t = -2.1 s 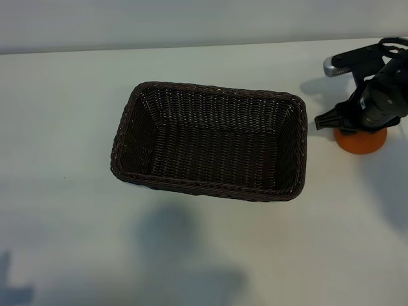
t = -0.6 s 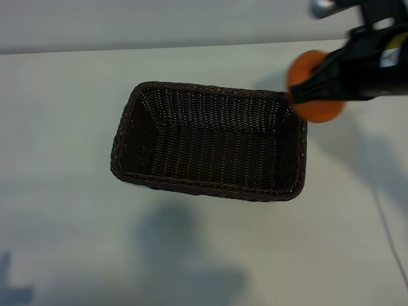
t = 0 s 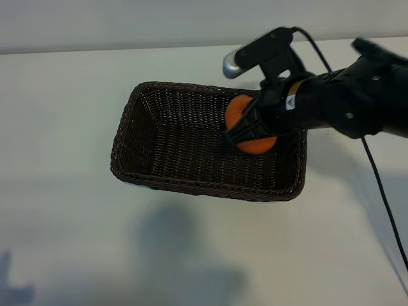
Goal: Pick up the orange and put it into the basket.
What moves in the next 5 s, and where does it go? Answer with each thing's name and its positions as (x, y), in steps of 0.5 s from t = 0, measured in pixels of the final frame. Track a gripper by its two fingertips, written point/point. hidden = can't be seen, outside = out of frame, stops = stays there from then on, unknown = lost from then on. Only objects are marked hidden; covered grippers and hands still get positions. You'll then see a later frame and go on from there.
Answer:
orange: (252, 124) (248, 142) (243, 152) stops
robot's right gripper: (247, 115)/(251, 114) (244, 135)/(247, 133) (230, 141)/(259, 124) (250, 80)/(287, 65) (382, 12)/outside outside outside outside outside outside outside

